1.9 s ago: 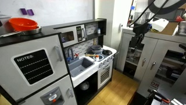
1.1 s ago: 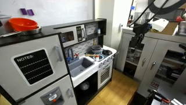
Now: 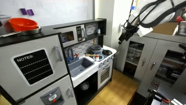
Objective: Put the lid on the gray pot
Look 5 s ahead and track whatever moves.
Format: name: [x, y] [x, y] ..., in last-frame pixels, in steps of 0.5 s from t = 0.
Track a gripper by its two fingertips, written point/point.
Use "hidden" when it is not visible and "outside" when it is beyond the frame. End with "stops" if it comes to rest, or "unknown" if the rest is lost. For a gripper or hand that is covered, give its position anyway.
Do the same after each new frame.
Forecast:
gripper: [126, 40]/[120, 43] [119, 48]/[114, 50] [118, 48]/[113, 50] [119, 46]/[114, 48] [117, 46]/[113, 49] [114, 48]/[110, 51] [112, 48]/[108, 51] [110, 48]/[107, 50] [109, 49]/[105, 52] [107, 50]/[105, 51] [106, 50]/[105, 51]

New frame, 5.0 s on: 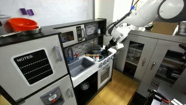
glass pot lid with dark knob: [106, 52] [106, 52] [106, 47] [107, 46] [107, 46] [107, 46] [106, 44] [101, 43] [96, 45] [96, 47] [96, 47]
gripper: [106, 50]/[105, 51] [106, 50]/[105, 50] [106, 44]/[105, 45] [106, 43]/[105, 44] [106, 43]/[105, 44] [107, 43]/[106, 44] [105, 41]/[104, 42] [101, 41]/[100, 42] [96, 42]/[95, 43] [97, 44]/[96, 45] [98, 44]/[96, 45]

